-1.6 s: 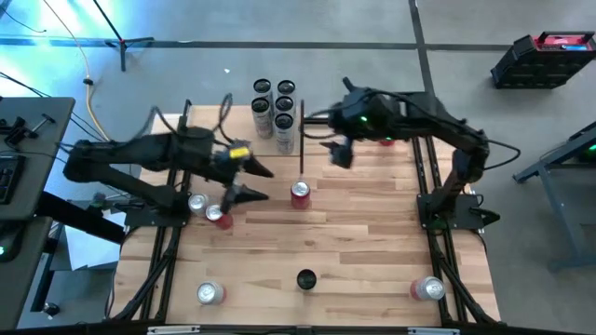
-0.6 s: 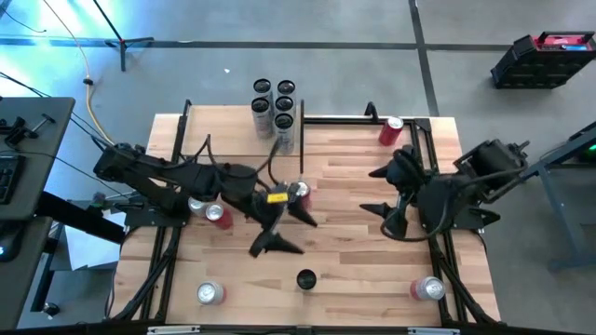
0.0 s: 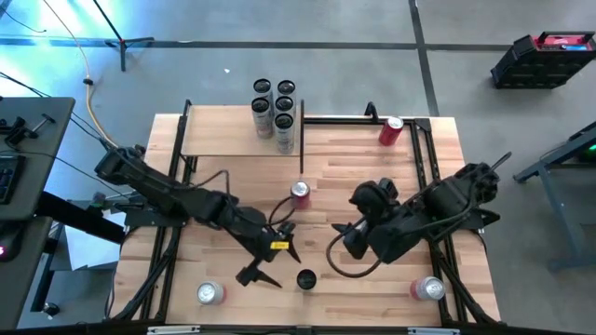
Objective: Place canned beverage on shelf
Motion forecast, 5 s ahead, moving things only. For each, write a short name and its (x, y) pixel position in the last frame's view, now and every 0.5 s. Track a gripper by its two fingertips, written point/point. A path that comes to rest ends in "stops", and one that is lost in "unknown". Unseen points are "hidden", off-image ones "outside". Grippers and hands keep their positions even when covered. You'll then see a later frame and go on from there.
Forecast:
tall silver can with black top: (306, 280) (308, 277) (309, 274) (307, 277) (305, 278) (305, 278) (305, 273) (297, 256) (261, 203) (248, 152) (257, 137)
robot's left gripper: (300, 264)/(282, 287) (312, 274)/(295, 295) (319, 274)/(304, 295) (318, 275)/(302, 297) (316, 271)/(299, 291) (315, 273)/(298, 292) (317, 276)/(303, 293) (309, 252)/(301, 269) (261, 188)/(261, 208) (241, 128)/(250, 143) (257, 121)/(266, 136)
robot's right gripper: (334, 224)/(349, 202) (331, 230)/(348, 211) (330, 229)/(347, 208) (331, 230)/(347, 210) (329, 229)/(346, 209) (328, 226)/(345, 206) (328, 224)/(345, 203) (326, 226)/(342, 207) (325, 219)/(342, 200) (324, 213)/(342, 193) (324, 212)/(342, 190)

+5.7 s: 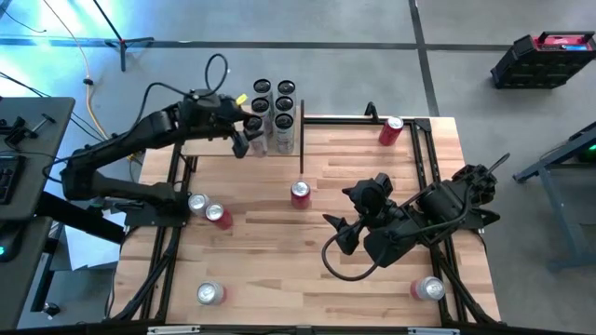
robot's left gripper: (255, 118)/(262, 132) (258, 116)/(265, 129) (260, 118)/(267, 131) (260, 118)/(268, 132) (259, 116)/(267, 130) (259, 114)/(267, 130) (259, 116)/(268, 132) (257, 112)/(265, 129) (246, 103)/(256, 121) (250, 142)/(252, 158) (258, 144)/(262, 158)

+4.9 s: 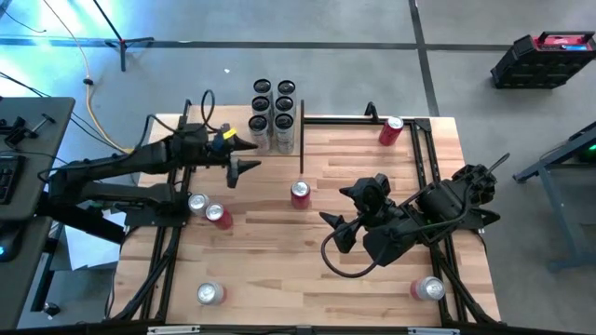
robot's left gripper: (258, 147)/(261, 161) (259, 139)/(263, 153) (259, 140)/(263, 154) (252, 161)/(251, 176) (231, 209)/(228, 225) (210, 201)/(213, 218) (208, 199)/(218, 219) (209, 200)/(219, 219) (212, 201)/(222, 221) (210, 205)/(220, 224) (212, 206)/(217, 223)
robot's right gripper: (321, 213)/(339, 191) (321, 212)/(339, 191) (321, 212)/(339, 191) (321, 209)/(340, 187) (319, 205)/(338, 185) (308, 215)/(328, 195) (303, 223)/(321, 202) (301, 228)/(319, 208) (302, 236)/(320, 215) stops

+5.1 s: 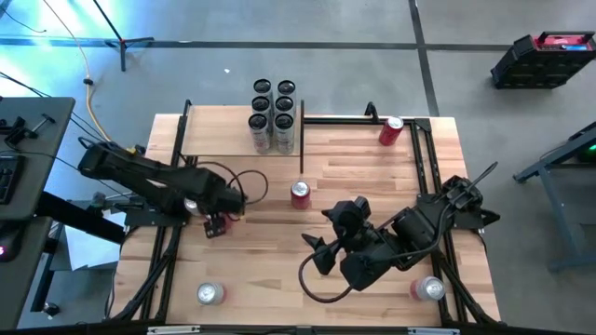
red soda can: (220, 215) (227, 178) (225, 141) (220, 132) (221, 131) (224, 132) (224, 131) (224, 131) (224, 131) (225, 129) (230, 124)
robot's left gripper: (213, 204)/(217, 222) (223, 172)/(221, 192) (214, 124)/(215, 145) (208, 118)/(211, 137) (211, 118)/(213, 136) (215, 120)/(218, 138) (215, 117)/(220, 138) (205, 113)/(213, 134) (197, 135)/(209, 149) (213, 138)/(219, 145) (219, 120)/(222, 124)
robot's right gripper: (304, 234)/(322, 213) (304, 228)/(321, 205) (313, 192)/(326, 165) (346, 131)/(360, 104) (319, 141)/(328, 113) (301, 149)/(305, 121) (301, 150)/(304, 122) (301, 149)/(304, 122) (301, 149)/(305, 122) (301, 137)/(308, 112) (301, 136)/(308, 111)

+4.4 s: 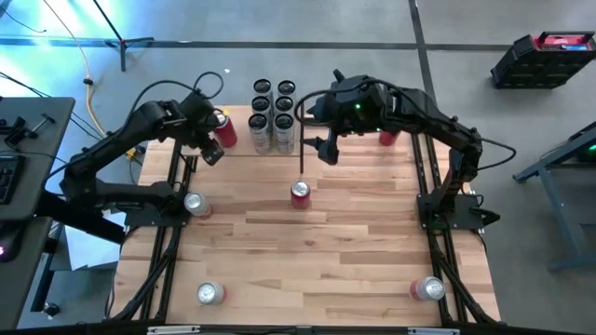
red soda can: (224, 130) (229, 125) (233, 120) (236, 116) (237, 114) stops
robot's left gripper: (210, 141)/(217, 149) (217, 125)/(221, 129) (216, 115)/(218, 117) (230, 129)/(230, 129) (232, 123)/(232, 123) (227, 118)/(227, 118) (228, 107)/(233, 110) (222, 103)/(230, 107) (220, 100)/(227, 105) (225, 115)/(234, 123) (225, 110)/(235, 117)

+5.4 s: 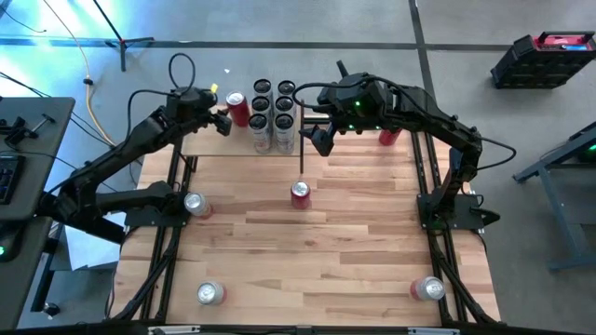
red soda can: (300, 195) (300, 195) (300, 195) (300, 195) (300, 195) (300, 195) (300, 195) (300, 195) (294, 198) (289, 201) (283, 204)
robot's left gripper: (218, 102)/(229, 109) (226, 115)/(235, 124) (226, 108)/(236, 117) (228, 105)/(238, 114) (223, 103)/(233, 113) (224, 126)/(228, 138) (225, 163)/(223, 174) (246, 201)/(248, 213) (251, 212)/(254, 225) (250, 211)/(254, 229) (267, 194)/(271, 215)
robot's right gripper: (300, 131)/(313, 111) (302, 135)/(314, 114) (302, 135)/(314, 114) (301, 134)/(314, 114) (307, 146)/(319, 125) (328, 186)/(341, 164) (325, 219)/(334, 198) (323, 219)/(328, 198) (308, 205)/(311, 184) (296, 213)/(299, 193) (290, 218)/(292, 198)

